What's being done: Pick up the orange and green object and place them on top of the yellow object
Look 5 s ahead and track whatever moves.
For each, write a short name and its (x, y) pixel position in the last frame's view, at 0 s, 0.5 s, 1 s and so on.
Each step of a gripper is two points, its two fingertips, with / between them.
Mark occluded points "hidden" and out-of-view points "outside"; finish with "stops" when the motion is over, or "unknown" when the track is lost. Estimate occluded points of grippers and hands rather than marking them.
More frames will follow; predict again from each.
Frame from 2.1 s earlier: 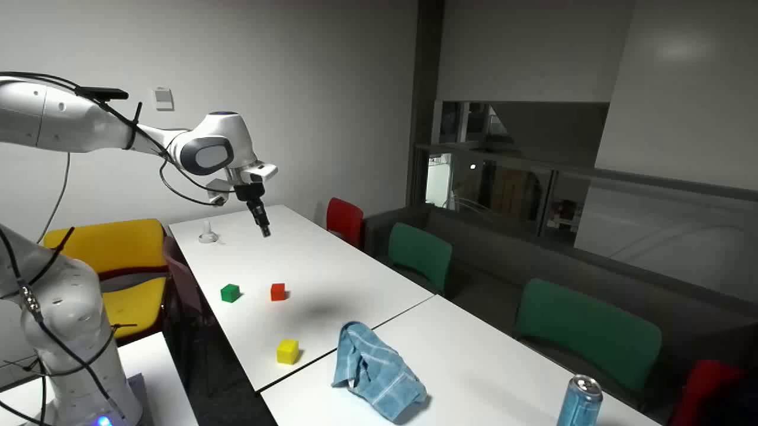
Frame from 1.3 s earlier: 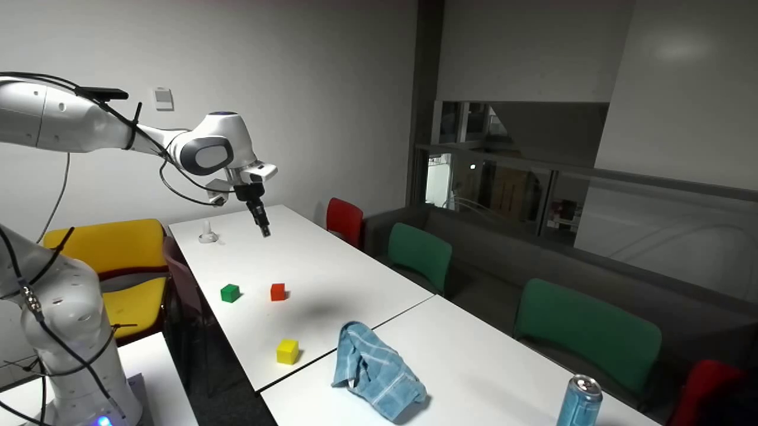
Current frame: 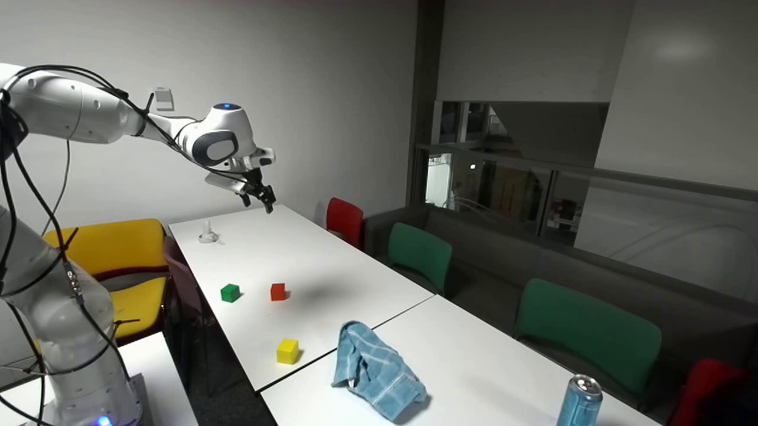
gripper: (270, 213)/(250, 206) (270, 226)/(246, 222) (280, 232)/(255, 229) (278, 235)/(255, 232) (280, 265)/(257, 259) (282, 272)/(259, 269) (281, 273)/(258, 270) (289, 273)/(267, 271) (293, 285)/(271, 286) (290, 287)/(268, 288) (288, 289)/(267, 291)

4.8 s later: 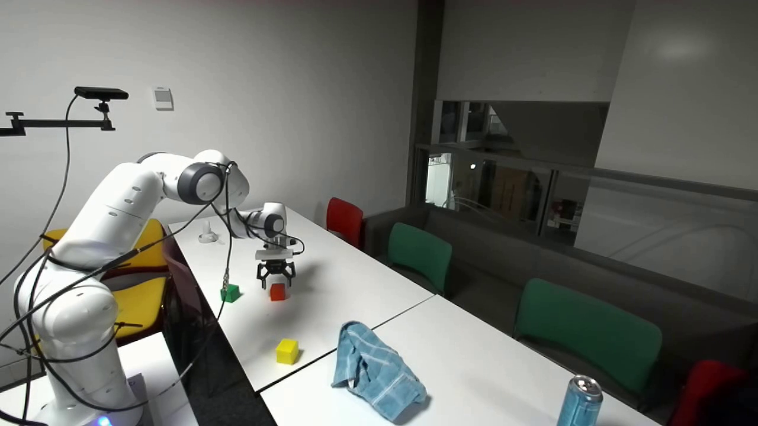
orange cube: (278, 292) (276, 292) (274, 290) (266, 290) (262, 294) (262, 300) (269, 297) (284, 294) (288, 297) (265, 298) (257, 304)
gripper: (288, 288)/(266, 289) (284, 292)/(270, 293) (282, 290)/(270, 290) (272, 290)/(261, 289) (265, 296)/(258, 293) (262, 302)/(257, 297) (269, 298)/(267, 292) (283, 297)/(285, 288) (286, 302)/(290, 291) (260, 302)/(265, 290) (257, 312)/(263, 299)

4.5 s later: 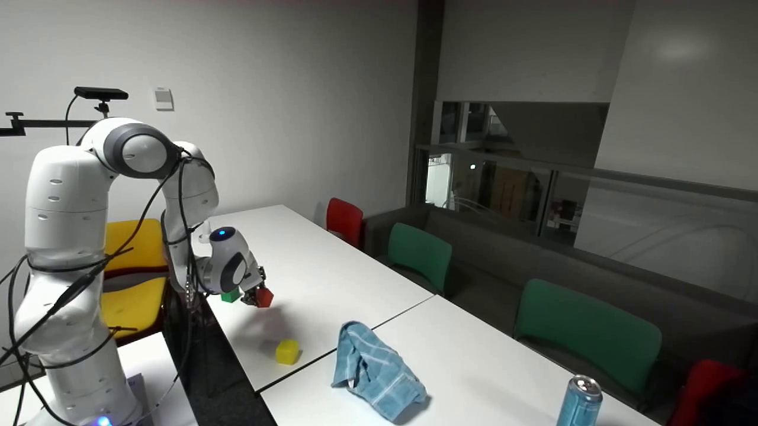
orange cube: (263, 298) (257, 305) (251, 312) (247, 316) (253, 312) (258, 308) (262, 306) (263, 308) (263, 313) (264, 317) (272, 319)
gripper: (259, 303)/(264, 291) (256, 312)/(262, 300) (240, 323)/(248, 312) (242, 321)/(251, 311) (249, 314)/(257, 304) (255, 310)/(264, 300) (257, 311)/(266, 301) (258, 314)/(268, 302) (258, 320)/(267, 307) (259, 325)/(267, 312) (264, 330)/(272, 318)

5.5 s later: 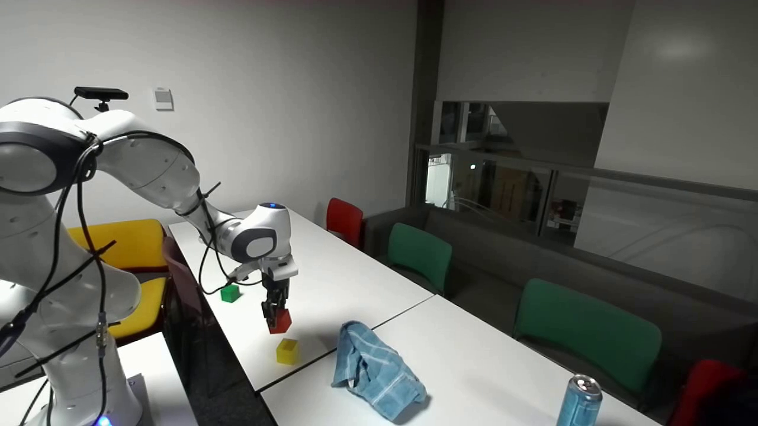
orange cube: (280, 321) (283, 324) (284, 322) (284, 324) (283, 328) (289, 332) (299, 329) (301, 326) (300, 324) (297, 324) (293, 325)
gripper: (275, 327)/(283, 317) (280, 330)/(286, 319) (282, 328)/(286, 317) (283, 328)/(287, 318) (281, 335)/(285, 324) (285, 338)/(289, 326) (298, 334)/(302, 323) (300, 333)/(304, 322) (298, 331)/(301, 319) stops

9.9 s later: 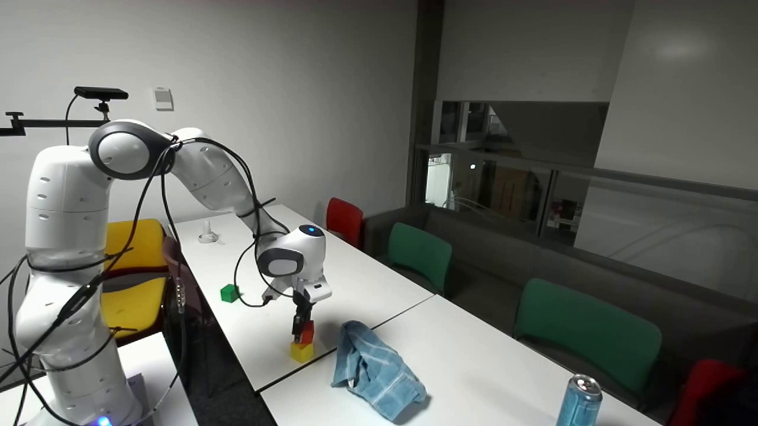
gripper: (299, 341)/(307, 321) (294, 328)/(302, 309) (280, 305)/(284, 290) (260, 296)/(257, 284) (255, 299)/(247, 288) (254, 299)/(246, 289) (244, 293)/(231, 285) (238, 287)/(221, 279) stops

